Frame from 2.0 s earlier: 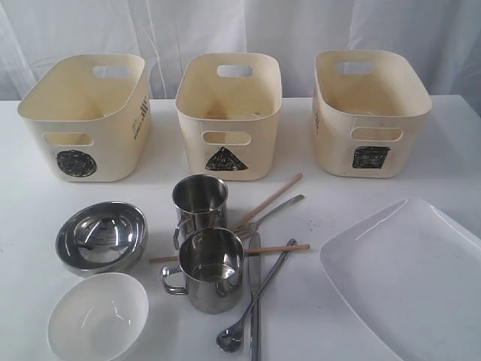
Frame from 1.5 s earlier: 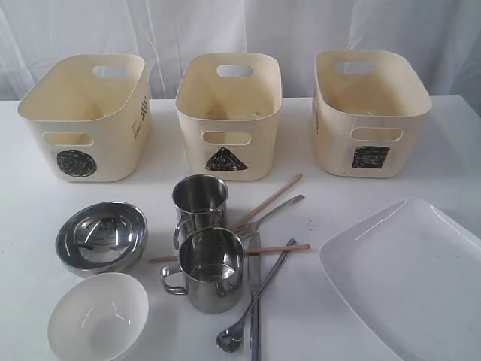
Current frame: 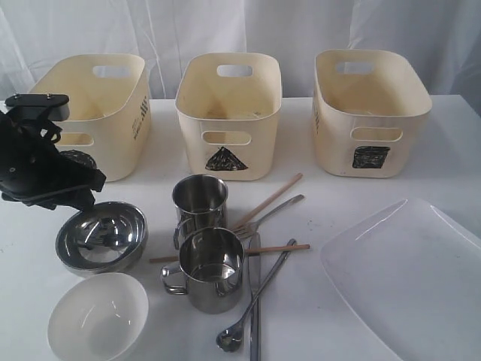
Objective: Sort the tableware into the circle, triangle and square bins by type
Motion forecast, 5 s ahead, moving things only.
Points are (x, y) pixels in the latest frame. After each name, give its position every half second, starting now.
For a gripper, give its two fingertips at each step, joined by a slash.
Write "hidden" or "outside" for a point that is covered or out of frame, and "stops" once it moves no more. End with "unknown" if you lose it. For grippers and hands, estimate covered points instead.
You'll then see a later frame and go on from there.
steel bowl: (101, 238) (101, 238) (101, 238) (101, 238) (101, 238) (101, 238) (102, 238) (106, 238) (109, 238) (105, 242) (95, 206)
white bowl: (98, 318) (98, 318) (98, 318) (98, 318) (98, 318) (98, 318) (98, 318) (98, 319) (98, 319) (91, 334) (91, 334)
robot's left gripper: (58, 203)/(98, 200) (57, 206)/(98, 205) (54, 209)/(95, 208) (47, 203)/(89, 203) (49, 206)/(89, 210) (37, 204)/(77, 208) (52, 225)/(90, 228) (58, 240)/(95, 242) (71, 239)/(93, 239) (79, 239)/(86, 239) (64, 196)/(71, 197)

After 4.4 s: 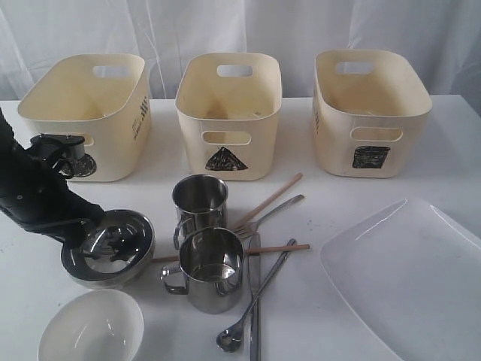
steel bowl: (107, 249) (97, 213) (93, 160) (91, 102) (89, 71) (87, 78) (90, 91) (92, 109) (92, 113) stops
robot's left gripper: (79, 239)/(86, 239) (68, 205)/(76, 206) (37, 102)/(46, 103) (30, 54)/(39, 54) (47, 52)/(54, 52) (59, 73)/(65, 72) (66, 91)/(72, 91) (61, 89)/(77, 89) (43, 67)/(69, 66) (28, 133)/(57, 128) (36, 209)/(63, 206)

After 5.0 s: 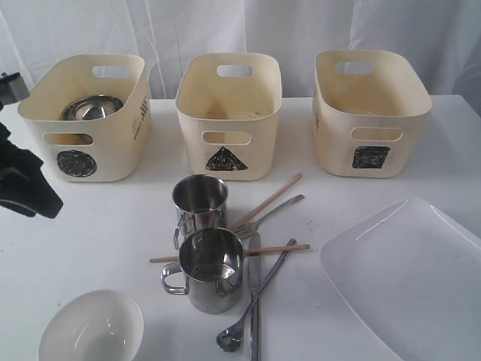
white bowl: (91, 334) (91, 334) (91, 334) (91, 334) (91, 334) (91, 334) (91, 334) (92, 334) (101, 340) (104, 329) (115, 262)
robot's left gripper: (36, 209)/(63, 206) (60, 290)/(85, 297) (60, 284)/(85, 294) (65, 299)/(88, 315) (62, 294)/(84, 311) (62, 297)/(85, 314) (66, 300)/(90, 315) (70, 308)/(95, 322) (79, 316)/(84, 318) (81, 310)/(86, 313) (93, 233)/(98, 236)

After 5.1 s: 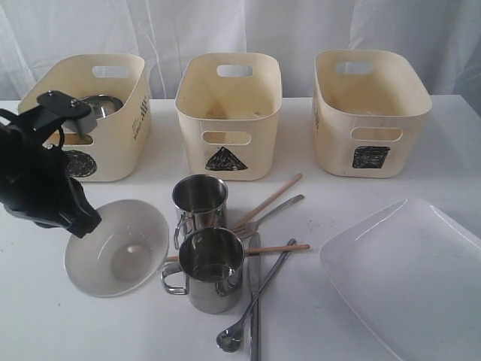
white bowl: (117, 248) (112, 213) (110, 201) (100, 173) (80, 120) (62, 78) (54, 75) (51, 59) (72, 60) (84, 83) (85, 98)
robot's left gripper: (93, 222)/(99, 225) (87, 185)/(92, 188) (82, 174)/(88, 176) (77, 150)/(83, 153) (54, 85)/(60, 88) (27, 45)/(34, 48) (25, 45)/(32, 49) outside/(3, 28) (43, 28)/(49, 31) (52, 64)/(58, 66) (64, 82)/(69, 83)

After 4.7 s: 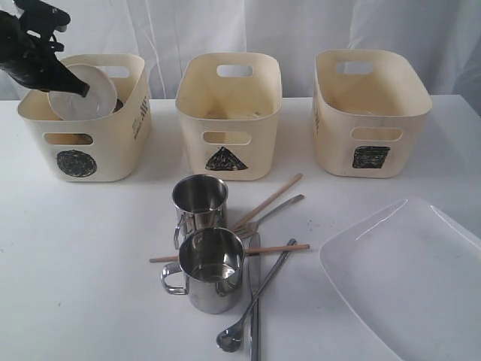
white bowl: (83, 94) (86, 100) (90, 106) (92, 111) stops
steel mug: (200, 211) (200, 211) (200, 211) (200, 211) (200, 211) (200, 211) (200, 211) (200, 211) (200, 211) (195, 212) (176, 185)
robot's left gripper: (59, 80)/(65, 81) (66, 86)/(72, 88) (58, 85)/(81, 90) (68, 52)/(86, 54) (112, 94)/(125, 96) (135, 137)/(161, 137) (170, 159)/(195, 162) (170, 160)/(195, 164) (181, 184)/(206, 193) (186, 196)/(201, 201) (177, 172)/(180, 174)

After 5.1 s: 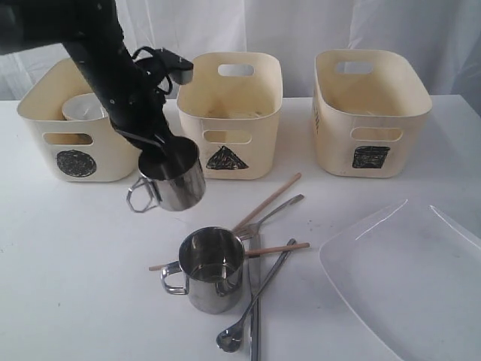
steel mug: (171, 175) (101, 97) (71, 61) (69, 60) (85, 81) (92, 90) (99, 104) (102, 112) stops
robot's left gripper: (169, 158)/(172, 161) (91, 75)/(96, 78) (48, 8)/(54, 10) (54, 46)/(60, 48) (72, 69)/(77, 70) (82, 79)/(86, 80) (83, 83)/(99, 86) (75, 61)/(99, 64) (138, 103)/(160, 108) (176, 184)/(200, 195) (196, 206)/(227, 220)

